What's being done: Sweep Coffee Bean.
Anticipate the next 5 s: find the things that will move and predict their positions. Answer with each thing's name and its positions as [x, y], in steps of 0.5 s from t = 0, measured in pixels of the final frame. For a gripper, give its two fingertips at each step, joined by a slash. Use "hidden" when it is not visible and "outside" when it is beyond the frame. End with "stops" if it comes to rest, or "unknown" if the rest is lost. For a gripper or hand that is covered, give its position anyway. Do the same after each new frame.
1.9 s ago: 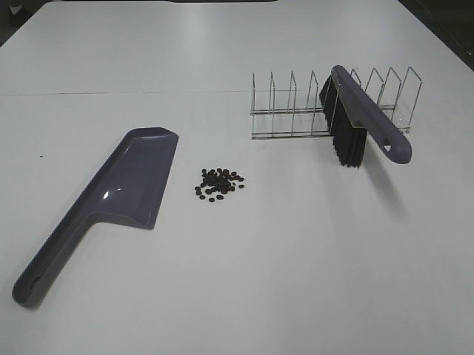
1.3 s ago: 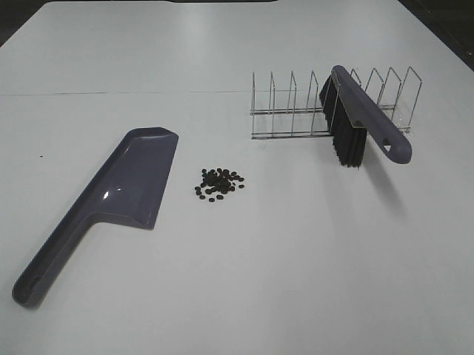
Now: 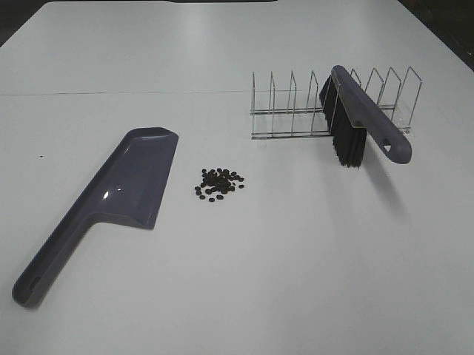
left gripper: outside outside outside outside outside outside outside outside [2, 235]/[79, 250] [25, 233]/[96, 246] [46, 234]/[98, 244]

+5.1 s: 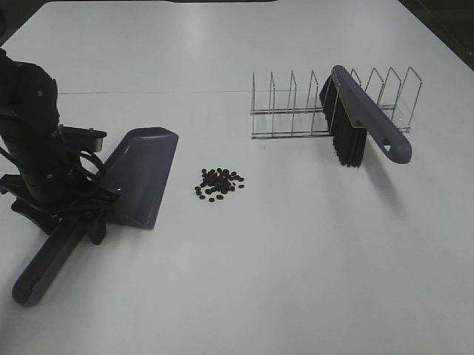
gray dustpan: [107, 203] [111, 203] [103, 209] [80, 195] [81, 196] [81, 195] [81, 194] [81, 198] [80, 202] [80, 206] [80, 207]
left gripper: [51, 234]/[97, 244] [64, 233]/[90, 240] [54, 241]/[81, 248] [22, 229]/[53, 236] [23, 229]/[54, 235] [24, 227]/[55, 234] [25, 226]/[57, 233] [24, 229]/[55, 236] [22, 233]/[54, 240] stops

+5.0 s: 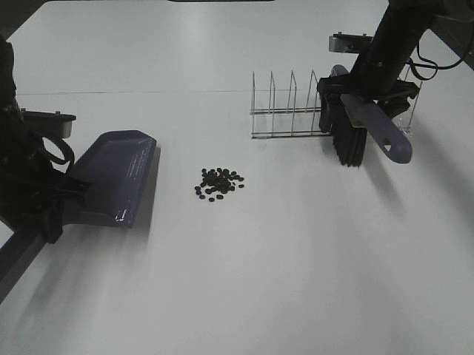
gray dustpan: [80, 207] [80, 207] [82, 207] [86, 207] [116, 225] [121, 227] stops
gray hand brush with black bristles: [359, 118] [362, 118] [363, 113] [386, 109] [354, 108] [338, 130] [324, 155] [310, 180] [236, 213] [181, 204] [178, 169]
pile of coffee beans: [218, 183] [218, 183] [218, 183] [218, 183] [218, 183] [218, 183] [218, 183] [218, 183] hidden [137, 196] [130, 203]
left gripper: [21, 236]/[52, 243] [21, 236]/[52, 243] [23, 237]/[55, 244] [31, 237]/[63, 244] [66, 257]/[95, 265] [73, 263]/[102, 269] [75, 266]/[105, 271] [78, 269]/[107, 274] stops
right gripper: [324, 132]/[380, 123] [343, 131]/[374, 124] [348, 125]/[371, 119] [367, 124]/[394, 117] [336, 127]/[363, 120] [320, 147]/[345, 140] [306, 170]/[329, 163] [292, 193]/[314, 186] [218, 222]/[242, 217] [163, 212]/[189, 208] [161, 185]/[188, 177]

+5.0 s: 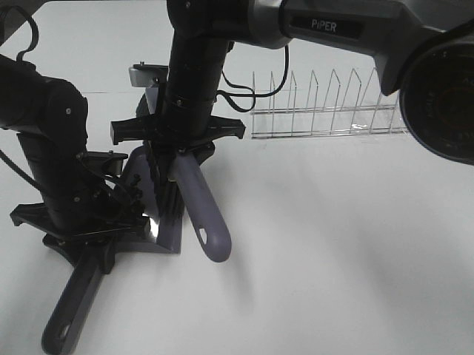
gray hand brush with black bristles: [178, 169] [196, 115] [246, 107] [314, 121] [381, 135] [374, 159] [362, 154] [348, 133] [342, 130] [338, 128] [339, 124]
left gripper: [78, 269]/[107, 274] [78, 269]/[107, 274] [78, 269]/[107, 274] [78, 269]/[107, 274] [78, 269]/[107, 274] [77, 269]/[107, 274] [76, 270]/[106, 275] [74, 273]/[103, 279] [71, 276]/[101, 281] stops
right gripper: [161, 185]/[188, 177] [180, 134]/[207, 126] [231, 126]/[258, 119] [298, 141]/[325, 133] [365, 155]/[393, 146] [356, 179]/[382, 171] [345, 173]/[370, 165] [334, 150]/[357, 144] [328, 146]/[351, 140] [322, 141]/[348, 136] [313, 133]/[354, 129]

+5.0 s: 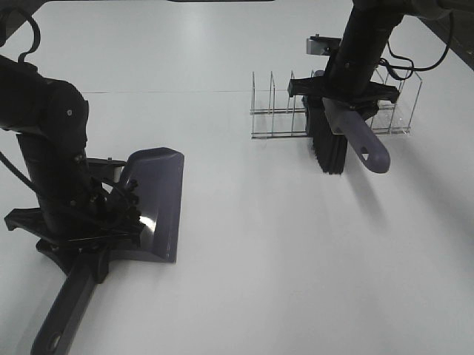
gray dustpan: [118, 234] [119, 232] [120, 226] [121, 212] stops
pile of coffee beans: [126, 209] [124, 208] [124, 204] [124, 194] stops
left gripper: [70, 277]/[100, 283] [71, 277]/[101, 283] [73, 270]/[103, 275] [75, 251]/[105, 256] [66, 244]/[105, 249] [45, 223]/[106, 231] outside outside outside outside outside
right gripper: [313, 133]/[354, 129] [311, 102]/[350, 104] [313, 90]/[353, 93] [313, 90]/[353, 93] [314, 87]/[354, 90] [328, 85]/[370, 87] [379, 115]/[431, 115] [413, 135]/[471, 134] outside outside outside

